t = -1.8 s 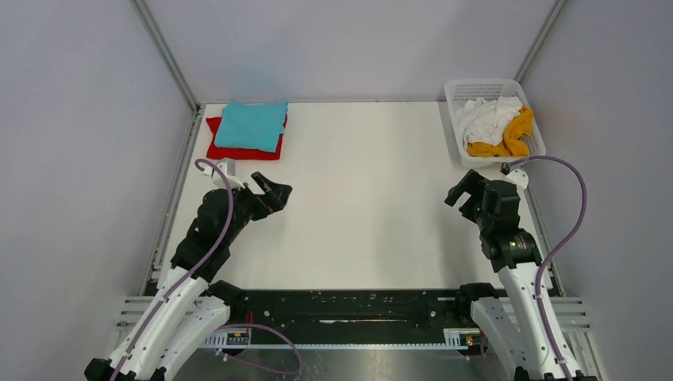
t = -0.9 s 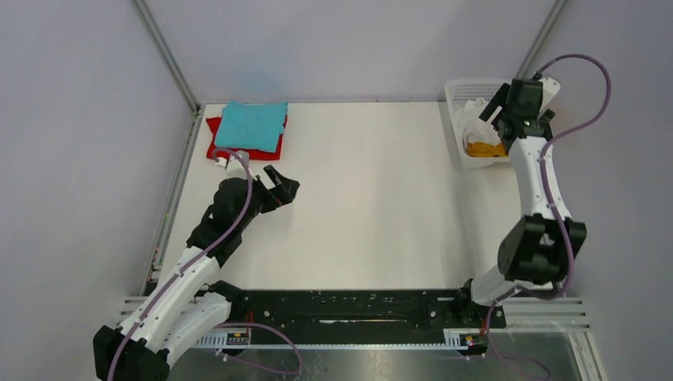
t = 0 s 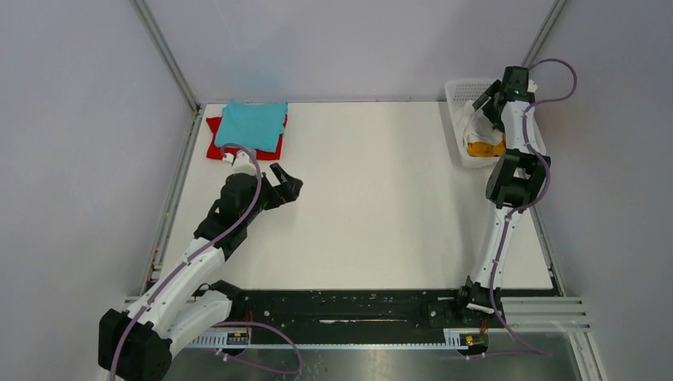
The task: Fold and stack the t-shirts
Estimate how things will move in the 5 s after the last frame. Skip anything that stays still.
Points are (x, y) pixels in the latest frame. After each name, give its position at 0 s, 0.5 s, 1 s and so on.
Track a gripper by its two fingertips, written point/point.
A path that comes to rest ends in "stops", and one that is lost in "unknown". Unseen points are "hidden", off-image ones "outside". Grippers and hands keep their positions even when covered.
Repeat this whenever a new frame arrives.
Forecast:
white t-shirt: (487, 119) (484, 118) (481, 103) (473, 104) (466, 107) (472, 113) (476, 114) (476, 113) (476, 112) (479, 111) (502, 90)
yellow t-shirt: (505, 136) (503, 134) (502, 129) (494, 130) (486, 130) stops
robot's right gripper: (477, 108)/(494, 124) (481, 113)/(481, 113) (496, 65)/(496, 65) (520, 3)/(520, 3) (521, 86)/(535, 103) (443, 83)/(474, 75) (442, 117)/(464, 101) (458, 111)/(481, 95) (467, 104)/(489, 89) (479, 92)/(479, 92) (552, 19)/(552, 19)

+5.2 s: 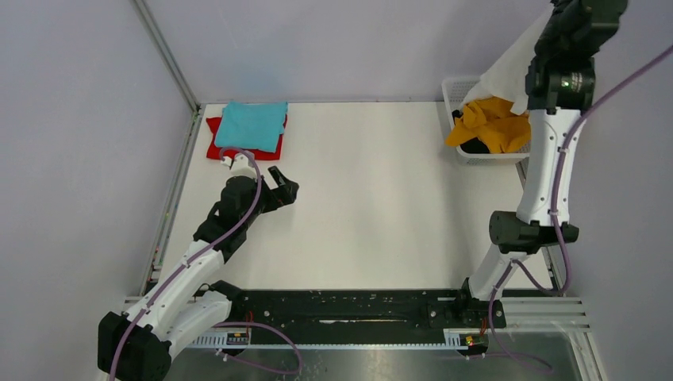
white t-shirt: (520, 72) (442, 86) (382, 127) (356, 204) (350, 221) (350, 221) (352, 220) (355, 219) (361, 220) (366, 220) (370, 217)
robot's left gripper: (271, 192)/(296, 184) (269, 192)/(294, 184) (265, 194)/(290, 184) (255, 203)/(279, 188) (255, 238)/(280, 222) (252, 254)/(275, 236) (250, 254)/(273, 235) (251, 255)/(275, 237) (262, 252)/(285, 234) (285, 246)/(296, 237) (285, 198)/(285, 198)
robot's right gripper: outside outside (391, 7)/(391, 7) (414, 178)/(443, 182) (406, 193)/(432, 198) (359, 232)/(386, 227) (354, 242)/(373, 236) (388, 224)/(389, 224) (441, 222)/(442, 222) (444, 222)/(445, 222) (451, 199)/(451, 200)

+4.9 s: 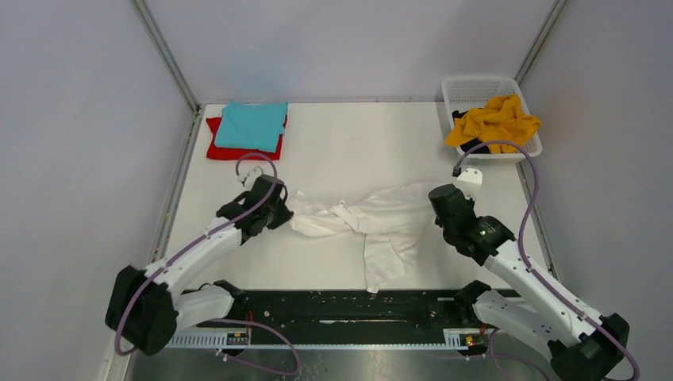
white t-shirt: (370, 221) (366, 188) (360, 177) (352, 167) (360, 109) (344, 124) (351, 175) (349, 177) (347, 192) stops
robot's left gripper: (290, 214)/(290, 214) (233, 133)/(233, 133) (123, 114)/(123, 114) (211, 35)/(211, 35) outside (256, 140)/(256, 140) (259, 215)/(261, 213) (241, 210)/(241, 210) (241, 222)/(265, 203) (254, 240)/(280, 224) (267, 249)/(287, 237)
robot's right gripper: (449, 208)/(449, 208) (502, 140)/(503, 140) (587, 132)/(587, 131) (512, 71)/(512, 71) outside (450, 149)/(451, 149) (429, 223)/(431, 223) (438, 222)/(441, 223) (434, 219)/(462, 228) (352, 260)/(372, 248) (347, 255)/(355, 250)

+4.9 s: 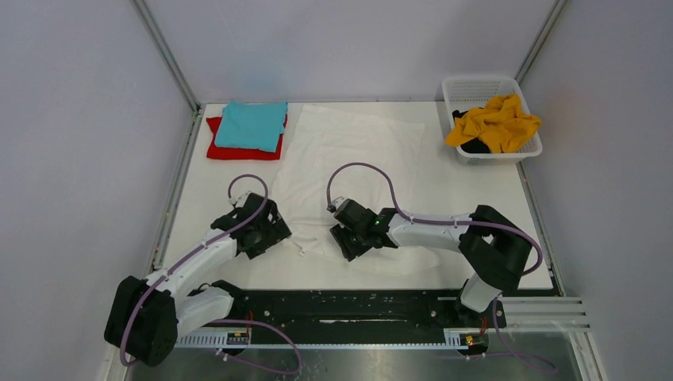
white t-shirt: (347, 192) (347, 185) (347, 179) (347, 177) (347, 177) (348, 182) (350, 190) (352, 198) (354, 205) (357, 213) (364, 218)
robot's left gripper: (265, 250)/(287, 236) (279, 235)/(279, 235) (290, 203)/(290, 203) (294, 196)/(294, 196) (293, 197)/(293, 197) (292, 198)/(292, 198) (270, 237)/(273, 235) (251, 236)/(279, 220) (281, 226)/(307, 213) (291, 211)/(315, 198) (349, 173)/(373, 166)
robot's right gripper: (344, 256)/(356, 248) (351, 250)/(351, 250) (362, 212)/(364, 212) (372, 201)/(387, 194) (357, 219)/(364, 208) (363, 216)/(363, 216) (362, 274)/(366, 267) (359, 231)/(383, 217) (356, 183)/(381, 184) (351, 234)/(373, 234) (333, 260)/(354, 250)

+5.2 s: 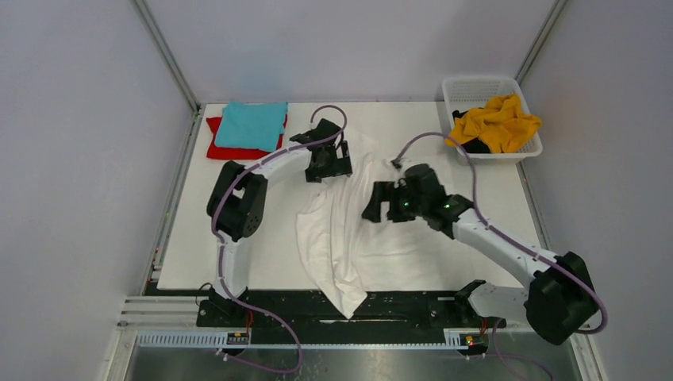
white t-shirt: (367, 220) (367, 220) (363, 219) (359, 218) (358, 217) (359, 213) (364, 199) (364, 190) stops
robot's left gripper: (322, 180)/(348, 175) (321, 181)/(346, 173) (309, 186)/(332, 175) (273, 193)/(298, 182) (295, 192)/(323, 183) (314, 183)/(339, 174) (321, 155)/(341, 141) (320, 146)/(339, 131) (301, 169)/(327, 158) (292, 253)/(320, 250) (308, 263)/(318, 263)
robot's right gripper: (361, 217)/(385, 215) (392, 196)/(416, 206) (402, 198)/(425, 211) (411, 199)/(433, 214) (415, 197)/(437, 212) (407, 182)/(430, 196) (405, 150)/(425, 165) (401, 133)/(420, 148) (395, 119)/(417, 131) (426, 166)/(453, 178) (433, 191)/(460, 205)

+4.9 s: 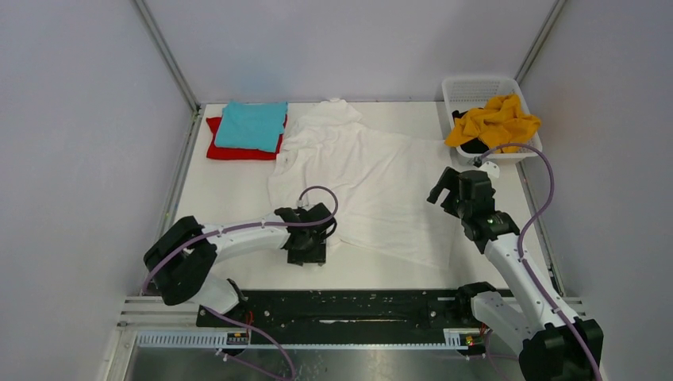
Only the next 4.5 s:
robot's left gripper: (304, 264)/(320, 264) (289, 271)/(289, 271) (268, 270)/(268, 270) (273, 267)/(273, 267) (275, 264)/(275, 264) (273, 265)/(273, 265) (272, 294)/(272, 294) (302, 247)/(302, 247) (299, 193)/(299, 193) (303, 171)/(304, 170)
robot's right gripper: (433, 191)/(459, 204) (439, 197)/(465, 214) (443, 224)/(467, 243) (441, 249)/(459, 268) (439, 249)/(450, 261) (449, 259)/(450, 260) (455, 258)/(457, 260) (454, 249)/(457, 251) (460, 226)/(461, 227) (458, 214)/(464, 218)

